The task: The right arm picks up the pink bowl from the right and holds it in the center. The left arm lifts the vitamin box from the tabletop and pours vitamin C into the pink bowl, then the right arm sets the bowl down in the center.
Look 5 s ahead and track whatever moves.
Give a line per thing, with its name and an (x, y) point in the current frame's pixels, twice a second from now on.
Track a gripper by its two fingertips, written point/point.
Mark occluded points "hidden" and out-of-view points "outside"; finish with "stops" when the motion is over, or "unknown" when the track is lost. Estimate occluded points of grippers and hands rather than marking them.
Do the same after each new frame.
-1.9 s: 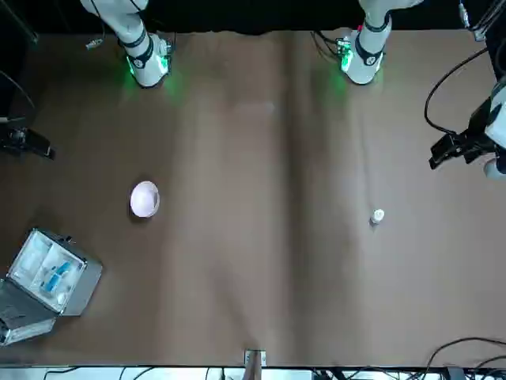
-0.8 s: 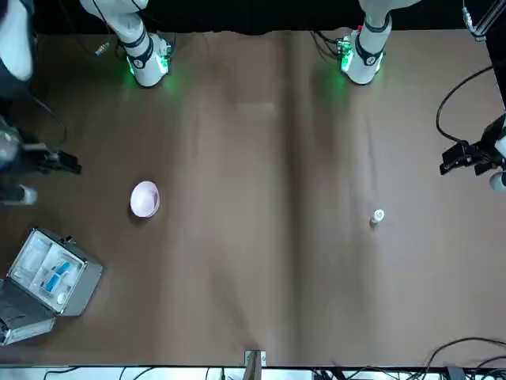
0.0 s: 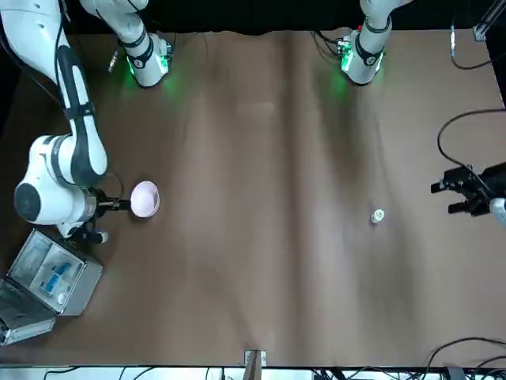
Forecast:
pink bowl: (145, 199) (145, 199) (145, 199) (145, 203) (149, 206) (178, 205) (205, 198) (231, 183) (256, 171) (270, 175) (272, 177)
left gripper: (130, 203)/(130, 208) (135, 198)/(134, 204) (136, 202)/(134, 207) (138, 204)/(136, 209) (142, 207)/(140, 210) (172, 205)/(170, 208) (201, 198)/(199, 201) (228, 182)/(225, 186) (253, 169)/(250, 172) (266, 171)/(264, 174) (267, 175)/(264, 178)
right gripper: (432, 190)/(449, 211) (432, 204)/(440, 232) (421, 204)/(426, 238) (404, 199)/(406, 232) (396, 199)/(398, 229) (386, 199)/(387, 229) (379, 199)/(379, 229) (375, 202)/(374, 227) (371, 208)/(371, 221) (373, 210)/(373, 222) (374, 210)/(374, 222)

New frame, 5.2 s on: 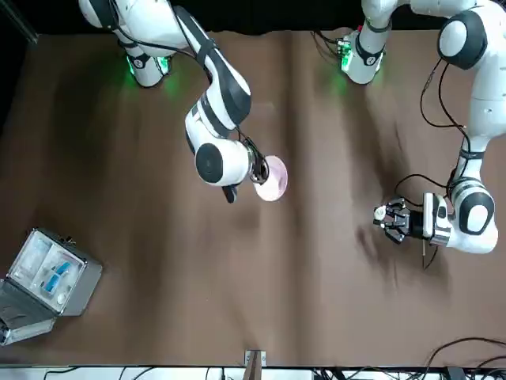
pink bowl: (270, 178) (272, 170) (272, 169) (272, 170) (276, 168) (279, 169) (281, 169) (281, 169) (280, 171) stops
small white vitamin bottle: (379, 215) (362, 221) (348, 225) (329, 223) (310, 221) (294, 213) (281, 197) (285, 193) (287, 191) (285, 187) (284, 183)
left gripper: (265, 177)/(263, 180) (268, 169)/(266, 172) (269, 169)/(267, 172) (269, 169)/(267, 172) (274, 168)/(271, 171) (276, 168)/(274, 171) (277, 169)/(274, 172) (277, 169)/(274, 172) (275, 171)/(273, 174) stops
right gripper: (375, 210)/(374, 222) (360, 216)/(356, 228) (347, 222)/(342, 233) (327, 225)/(324, 231) (305, 226)/(305, 230) (290, 215)/(288, 220) (277, 192)/(274, 203) (282, 185)/(278, 199) (284, 184)/(285, 196) (279, 187)/(291, 192) (276, 183)/(288, 187)

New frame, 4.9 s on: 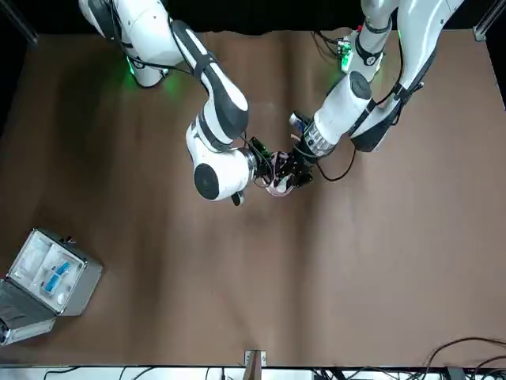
pink bowl: (279, 174) (279, 174) (279, 175) (279, 175) (278, 176) (278, 176) (278, 176) (271, 187) (263, 200) (257, 210) (256, 213)
small white vitamin bottle: (284, 183) (284, 182) (285, 182) (287, 182) (294, 186) (301, 188) (305, 193) (334, 201) (369, 209) (400, 217) (404, 224)
left gripper: (273, 173)/(270, 176) (273, 173)/(270, 176) (273, 173)/(270, 176) (272, 174)/(270, 177) (272, 174)/(270, 177) (272, 174)/(270, 177) (271, 175)/(269, 178) (265, 186)/(263, 189) (257, 199)/(255, 202) (252, 209)/(250, 212) (252, 212)/(250, 215)
right gripper: (276, 183)/(289, 187) (275, 182)/(288, 186) (278, 183)/(291, 186) (280, 183)/(292, 186) (287, 187)/(299, 189) (296, 191)/(301, 196) (305, 197)/(304, 203) (332, 202)/(331, 211) (363, 205)/(364, 219) (392, 210)/(395, 227) (396, 217)/(398, 232)

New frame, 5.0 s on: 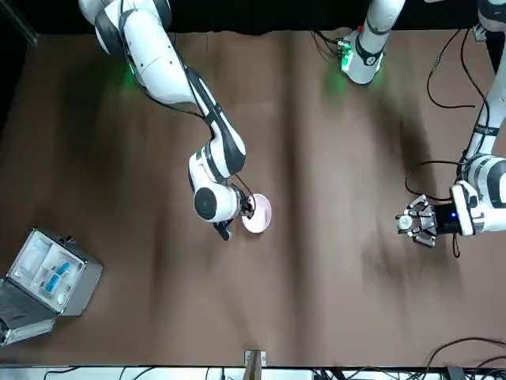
small white vitamin bottle: (404, 224) (392, 225) (382, 226) (378, 227) (376, 228) stops
left gripper: (252, 212)/(250, 215) (252, 213)/(249, 219) (248, 219)/(244, 228) (226, 219)/(222, 229) (172, 218)/(167, 229) (124, 215)/(120, 225) (102, 203)/(97, 211) (80, 188)/(77, 196) (68, 171)/(66, 179) (71, 152)/(69, 160) (66, 145)/(63, 153)
right gripper: (396, 217)/(398, 232) (384, 219)/(387, 232) (376, 220)/(377, 234) (372, 220)/(374, 233) (370, 222)/(371, 234) (370, 224)/(371, 237) (377, 222)/(381, 249) (386, 223)/(391, 256) (386, 223)/(390, 258) (369, 217)/(370, 255) (360, 214)/(363, 254)

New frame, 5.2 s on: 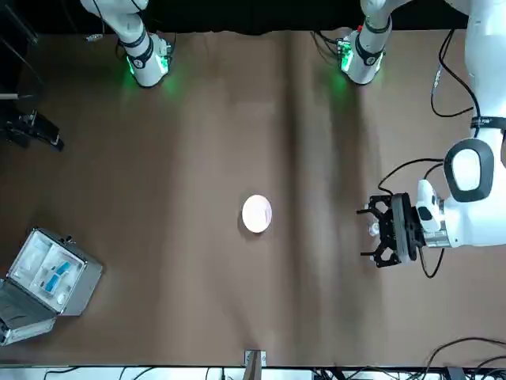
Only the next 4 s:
right gripper: (357, 212)/(361, 254) (344, 212)/(356, 251) (347, 217)/(368, 249) (368, 229)/(397, 248) (397, 217)/(431, 217) (417, 210)/(454, 206) (436, 204)/(475, 200) (443, 187)/(482, 183) (448, 169)/(488, 165)

